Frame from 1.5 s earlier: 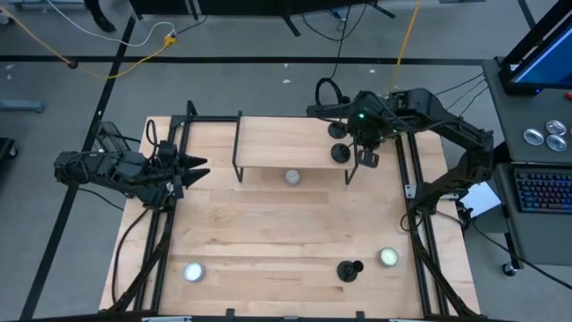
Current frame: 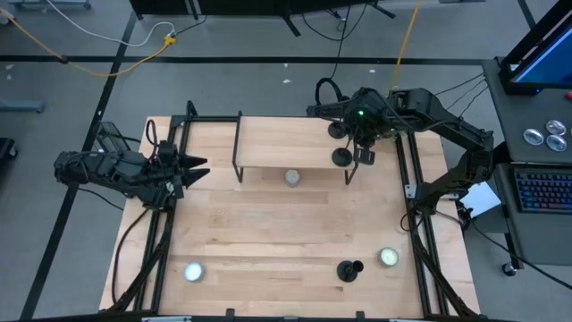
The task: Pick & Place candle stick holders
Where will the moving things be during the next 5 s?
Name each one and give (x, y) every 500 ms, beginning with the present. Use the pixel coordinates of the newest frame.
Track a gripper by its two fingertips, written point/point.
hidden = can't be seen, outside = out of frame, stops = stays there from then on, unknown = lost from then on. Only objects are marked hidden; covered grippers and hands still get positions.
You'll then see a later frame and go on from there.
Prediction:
robot's right gripper: (350, 138)/(351, 135) (349, 137)/(349, 134) (349, 132)/(349, 131) (350, 125)/(350, 125) (351, 128)/(351, 128) (351, 130)/(351, 130) (350, 132)/(351, 127) (353, 138)/(354, 131) (364, 203)/(364, 197) (373, 241)/(375, 235) (365, 258)/(366, 251)

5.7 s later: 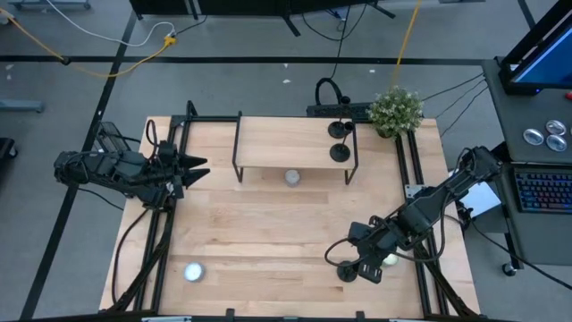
black candlestick holder: (349, 270) (349, 270) (349, 270) (350, 269) (323, 252) (309, 242) (300, 237) (297, 232) (294, 227) stops
robot's left gripper: (208, 160)/(211, 170) (208, 161)/(211, 170) (208, 161)/(211, 170) (209, 161)/(211, 170) (213, 162)/(214, 171) (251, 188)/(248, 201) (283, 203)/(281, 217) (299, 209)/(298, 223) (307, 213)/(307, 226) (308, 214)/(308, 227) (308, 219)/(307, 225)
robot's right gripper: (360, 263)/(362, 257) (358, 266)/(360, 260) (357, 266)/(359, 261) (355, 258)/(356, 257) (335, 239)/(336, 238) (326, 234)/(326, 234) (316, 225)/(317, 224) (312, 217)/(312, 216) stops

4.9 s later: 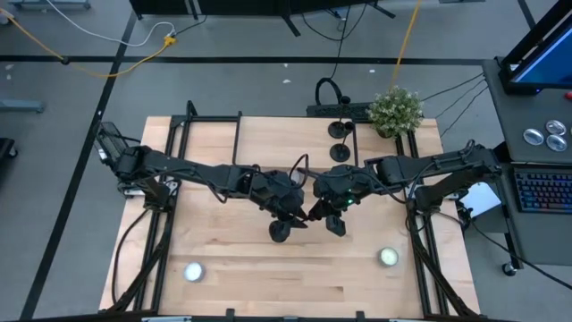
black candlestick holder: (292, 224) (292, 224) (294, 213) (297, 195) (307, 168) (319, 138) (323, 127) stops
robot's left gripper: (307, 218)/(307, 226) (307, 222)/(307, 223) (302, 222)/(302, 223) (299, 205)/(299, 206) (318, 146)/(318, 147) (326, 119)/(326, 120) (328, 115)/(328, 116) (328, 117)/(329, 118) (327, 116)/(328, 117) (329, 118)/(329, 119) (327, 119)/(328, 122)
robot's right gripper: (310, 215)/(310, 215) (310, 216)/(310, 215) (311, 219)/(312, 210) (334, 216)/(334, 208) (353, 216)/(353, 216) (357, 215)/(357, 215) stops

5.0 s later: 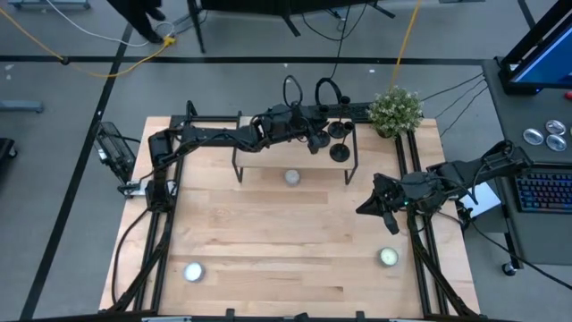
robot's left gripper: (327, 119)/(328, 122) (328, 124)/(330, 126) (326, 125)/(328, 128) (322, 120)/(328, 129) (293, 123)/(300, 134) (261, 164)/(268, 175) (263, 191)/(269, 202) (277, 197)/(284, 207) (288, 199)/(296, 208) (285, 187)/(294, 193) (292, 193)/(300, 201)

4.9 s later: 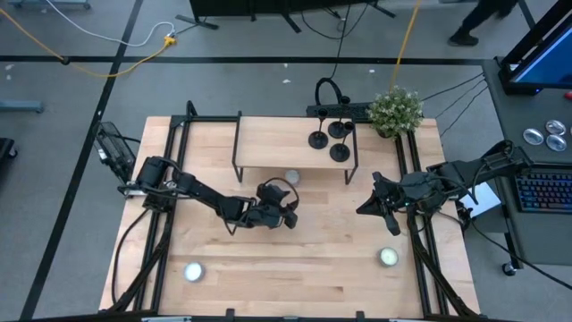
robot's left gripper: (291, 193)/(300, 200) (294, 196)/(302, 204) (288, 189)/(303, 203) (300, 185)/(315, 201) (294, 186)/(312, 200) (286, 178)/(305, 188) (287, 175)/(306, 185) (287, 174)/(306, 183) stops

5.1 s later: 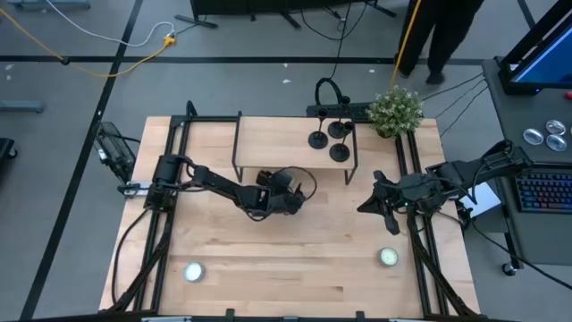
small white candle: (290, 178) (289, 179) (289, 179) (289, 179) (289, 179) (291, 181) (294, 186) (299, 209) (305, 224) stops
robot's left gripper: (283, 172)/(301, 183) (281, 175)/(299, 185) (282, 172)/(300, 182) (283, 173)/(300, 184) (285, 175)/(299, 183) (286, 175)/(299, 184) (292, 180)/(304, 190) (297, 201)/(307, 215) (292, 172)/(304, 188) (295, 196)/(301, 214) (302, 215)/(308, 232)

